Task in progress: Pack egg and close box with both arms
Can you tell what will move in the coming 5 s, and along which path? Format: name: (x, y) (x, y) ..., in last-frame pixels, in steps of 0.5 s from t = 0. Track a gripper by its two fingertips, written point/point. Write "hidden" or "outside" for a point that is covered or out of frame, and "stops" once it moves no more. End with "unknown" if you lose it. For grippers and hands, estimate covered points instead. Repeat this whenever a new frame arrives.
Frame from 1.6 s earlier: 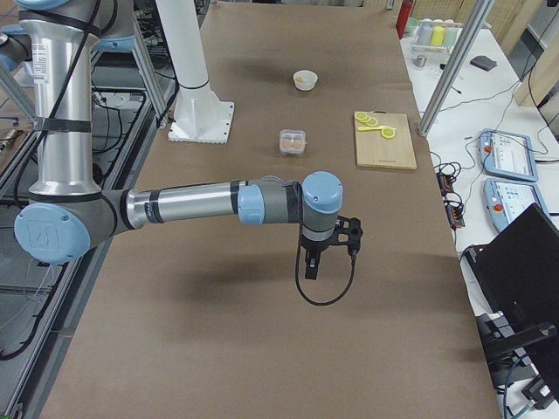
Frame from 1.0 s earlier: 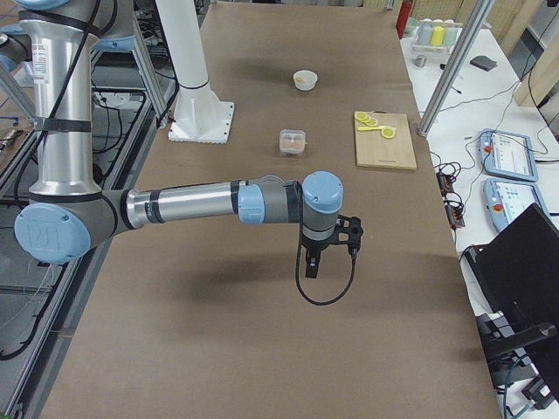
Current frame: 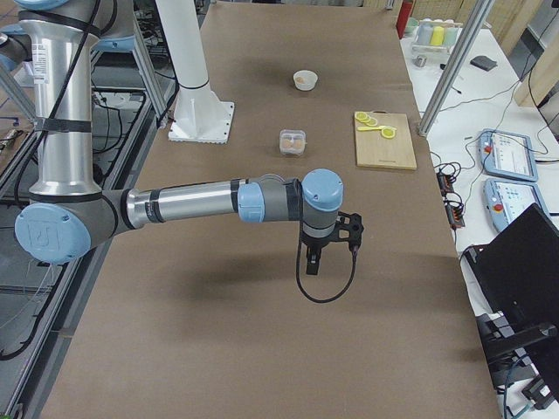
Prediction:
robot's left gripper: outside (336, 4)/(335, 12) (326, 33)/(329, 41) (317, 58)/(317, 67) (313, 68)/(312, 78) (310, 76)/(310, 85) (311, 79)/(310, 87) (309, 83)/(310, 92) (308, 84)/(310, 93) (305, 85)/(307, 94) (304, 86)/(306, 94)

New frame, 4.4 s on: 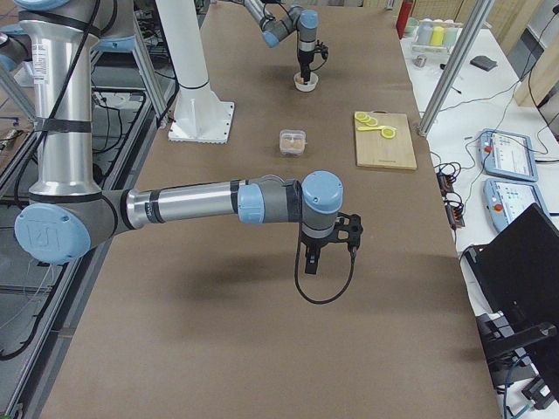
brown egg: (300, 80) (300, 80) (300, 80) (300, 80) (299, 79) (298, 77) (297, 75) (300, 80) (301, 89) (298, 112) (296, 129)
robot's left gripper: (306, 85)/(308, 94) (304, 86)/(306, 94) (304, 86)/(305, 94) (303, 86)/(304, 94) (302, 87)/(304, 94) (301, 86)/(302, 92) (301, 78)/(302, 84) (307, 75)/(310, 79) (300, 103)/(305, 104) (297, 132)/(302, 132) (297, 136)/(302, 136)
robot's right gripper: (314, 239)/(311, 268) (315, 239)/(312, 268) (315, 238)/(313, 268) (317, 237)/(314, 267) (317, 236)/(314, 266) (316, 237)/(314, 266) (316, 236)/(313, 266) (316, 236)/(313, 265) (315, 233)/(313, 262) (315, 229)/(312, 258) (315, 226)/(312, 256)

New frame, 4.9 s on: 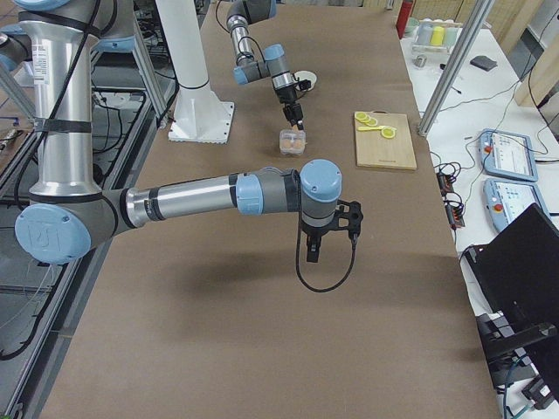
robot's left gripper: (298, 136)/(303, 135) (295, 137)/(300, 137) (292, 135)/(299, 135) (291, 124)/(298, 124) (307, 94)/(315, 96) (313, 75)/(322, 77) (314, 74)/(323, 77) (315, 72)/(324, 74) (315, 71)/(324, 73) (314, 70)/(324, 72) (317, 61)/(322, 63)
robot's right gripper: (315, 227)/(312, 256) (314, 227)/(312, 257) (313, 227)/(311, 257) (314, 224)/(312, 253) (312, 194)/(309, 221) (305, 171)/(304, 185) (292, 159)/(292, 159) (288, 145)/(288, 145) (292, 141)/(292, 141) (292, 125)/(292, 125) (302, 120)/(302, 121)

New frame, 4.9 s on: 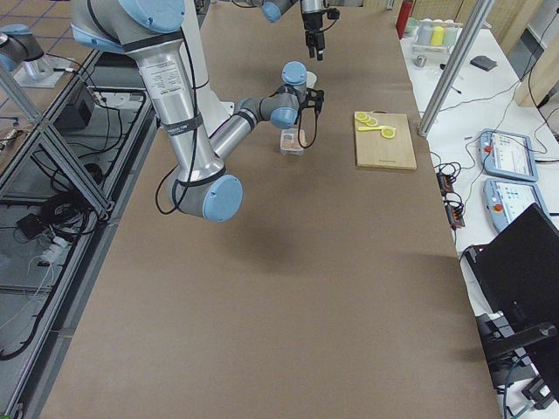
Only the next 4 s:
robot's left gripper: (315, 65)/(322, 67) (327, 49)/(330, 53) (334, 25)/(335, 35) (334, 1)/(331, 12) (326, 1)/(324, 10) (322, 1)/(322, 9) stops
robot's right gripper: (297, 120)/(297, 120) (323, 124)/(319, 138) (339, 169)/(339, 191) (342, 226)/(344, 253) (329, 257)/(329, 289) (323, 263)/(321, 296) (322, 267)/(320, 300) (323, 267)/(322, 300) (325, 265)/(324, 298)

